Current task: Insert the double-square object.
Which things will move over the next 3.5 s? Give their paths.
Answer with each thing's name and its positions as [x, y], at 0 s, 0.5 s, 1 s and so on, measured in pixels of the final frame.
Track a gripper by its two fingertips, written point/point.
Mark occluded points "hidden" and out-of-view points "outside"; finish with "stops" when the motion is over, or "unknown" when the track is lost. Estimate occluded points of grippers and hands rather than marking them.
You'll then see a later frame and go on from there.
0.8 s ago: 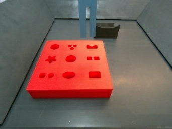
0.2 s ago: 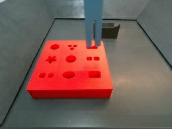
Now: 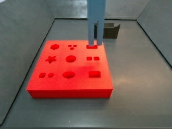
blue double-square peg: [96, 18] [96, 23] [93, 29] [92, 34] [92, 39] [92, 47] [92, 48] [91, 48]
robot gripper: outside [87, 8]/[107, 6] [84, 17]/[103, 16] [83, 24]/[101, 23] [84, 30]/[101, 30] [84, 38]/[101, 38] [84, 40]/[100, 39] [83, 40]/[99, 40]

